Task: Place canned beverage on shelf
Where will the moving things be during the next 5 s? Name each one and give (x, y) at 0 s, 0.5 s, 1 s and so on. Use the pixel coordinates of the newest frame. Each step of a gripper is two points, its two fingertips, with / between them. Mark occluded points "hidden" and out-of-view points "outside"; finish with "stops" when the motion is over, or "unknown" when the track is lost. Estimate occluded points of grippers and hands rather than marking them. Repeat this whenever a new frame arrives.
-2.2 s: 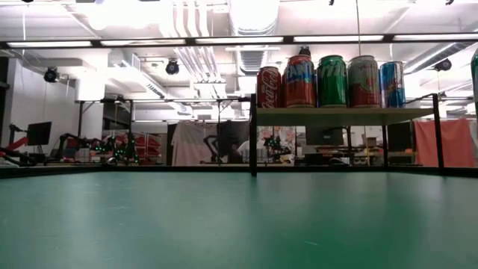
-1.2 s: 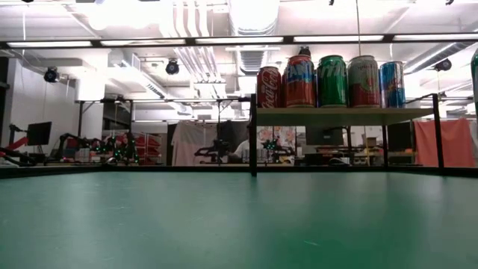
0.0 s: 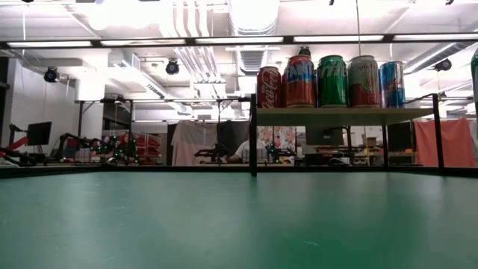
red Coca-Cola can: hidden (409, 33) (376, 30) (335, 27) (294, 23) (282, 21) (262, 16) (217, 6) (206, 3) (214, 6) (218, 5)
robot's left gripper: outside outside outside (269, 9)/(282, 10) (273, 32)/(289, 36) (274, 30)/(288, 32) (264, 10)/(278, 6) outside outside outside outside
robot's right gripper: outside outside/(474, 2) outside/(342, 14) outside/(312, 16) outside/(302, 11) outside/(302, 11) outside outside outside outside outside

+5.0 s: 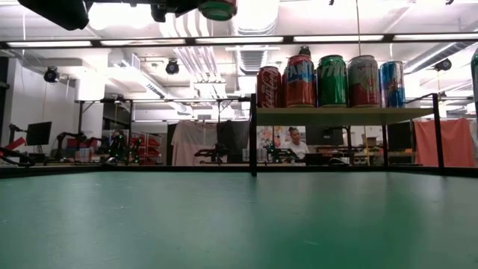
red Coca-Cola can: (218, 5) (232, 1) (253, 22) (263, 44) (266, 59) (263, 52) (256, 22) (254, 13) (248, 16) (238, 37) (237, 41)
robot's left gripper: outside (209, 5)/outside (206, 7)/outside (204, 10)/(222, 5) (204, 11)/(222, 8) (205, 15)/(223, 13) (228, 10)/outside (245, 16)/outside (260, 24)/(261, 7) (240, 57)/(252, 52) (238, 57)/(251, 52)
robot's right gripper: outside outside (239, 2)/(253, 9) (246, 30)/(260, 34) (247, 44)/(262, 47) (249, 50)/(265, 53) outside outside outside outside outside/(257, 7)

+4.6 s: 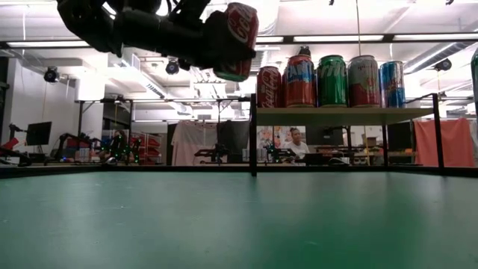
red Coca-Cola can: (236, 42) (237, 41) (237, 36) (238, 31) (249, 30) (263, 34) (268, 49) (269, 55) (269, 59) (269, 62) (270, 66)
robot's left gripper: (238, 58)/(251, 54) (238, 56)/(251, 52) (239, 49)/(252, 41) (240, 46)/(253, 38) (239, 42)/(255, 32) (229, 39)/(243, 29) (203, 28)/(214, 14) (182, 18)/(190, 0) stops
robot's right gripper: outside outside/(258, 10) (236, 3)/(249, 16) (227, 5)/(238, 15) (239, 1)/(250, 11) (253, 12)/(263, 18) (258, 31)/(269, 34) (258, 37)/(271, 40) (256, 48)/(270, 49) (257, 48)/(271, 49) (257, 52)/(272, 52)

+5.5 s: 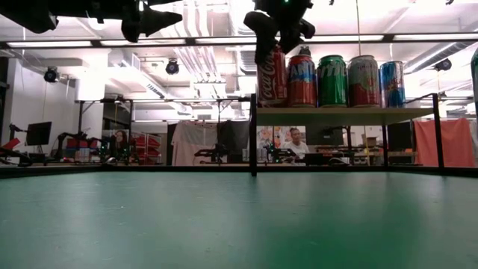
robot's right gripper: (260, 61)/(275, 61) (258, 63)/(274, 62) (258, 63)/(275, 63) (258, 63)/(275, 63) (257, 63)/(275, 62) (256, 57)/(274, 57) (245, 22)/(258, 33) (267, 53)/(267, 53) (270, 57)/(270, 57) (260, 27)/(260, 27) outside

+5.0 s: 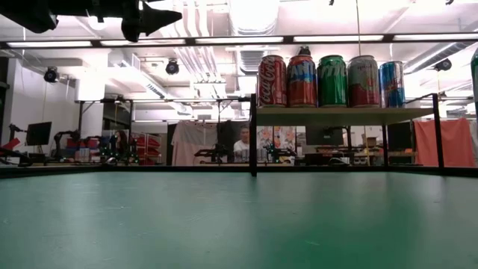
green Sprite can: (475, 81) (475, 81) (475, 81) (475, 81) (475, 81) (476, 81) (438, 70) (375, 53) (311, 35) (285, 28) (285, 28)
robot's left gripper: (180, 14)/outside (180, 13)/outside (179, 7)/outside (178, 6)/outside (178, 6)/outside (178, 6)/outside (178, 5)/outside outside (258, 25)/(261, 16) (274, 47)/(287, 45) (273, 43)/(284, 40)
robot's right gripper: outside outside outside outside outside outside outside (293, 7)/(318, 33) outside/(301, 19) (278, 3)/(301, 22) outside/(300, 21)

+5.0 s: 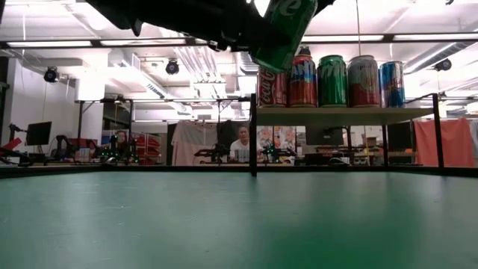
green Sprite can: (285, 28) (269, 15) (251, 18) (252, 19) (254, 15) (256, 11) (256, 10) (258, 9) (280, 7) (326, 9) (349, 15)
robot's left gripper: (273, 43)/(284, 40) (264, 23)/(277, 11) (243, 28)/(262, 16) (244, 29)/(263, 16) (244, 26)/(264, 11) (247, 11)/outside (247, 9)/outside (247, 8)/outside (244, 7)/outside outside outside
robot's right gripper: outside/(300, 21) outside outside outside outside outside outside outside outside outside outside/(343, 12)

